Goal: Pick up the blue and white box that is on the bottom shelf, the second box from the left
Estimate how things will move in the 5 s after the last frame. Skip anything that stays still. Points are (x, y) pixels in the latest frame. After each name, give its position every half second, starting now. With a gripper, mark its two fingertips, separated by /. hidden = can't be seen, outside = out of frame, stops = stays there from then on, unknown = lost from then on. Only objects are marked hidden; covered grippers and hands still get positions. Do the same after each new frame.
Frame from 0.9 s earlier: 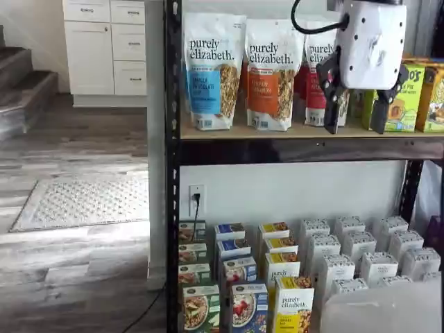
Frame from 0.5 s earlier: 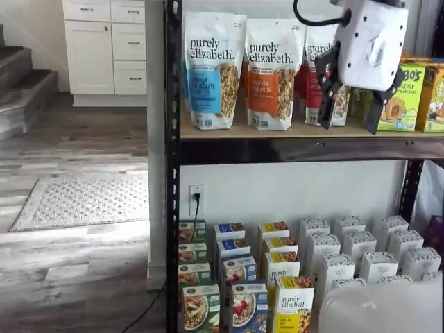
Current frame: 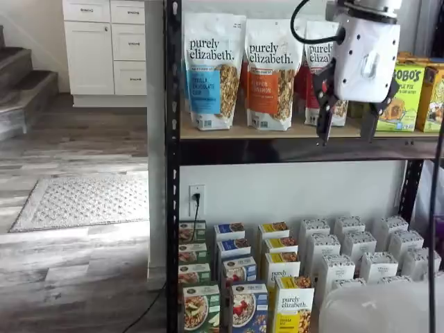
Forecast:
white robot gripper with black fingers: (323, 146)/(368, 143) (316, 157)/(357, 157) (303, 182)/(343, 182) (287, 210)/(325, 210) (272, 234)/(308, 234) (261, 251)/(296, 250) (253, 264)/(286, 263) (247, 275)/(280, 273) (245, 280)/(276, 279) (243, 284)/(273, 281) (243, 289)/(272, 287)

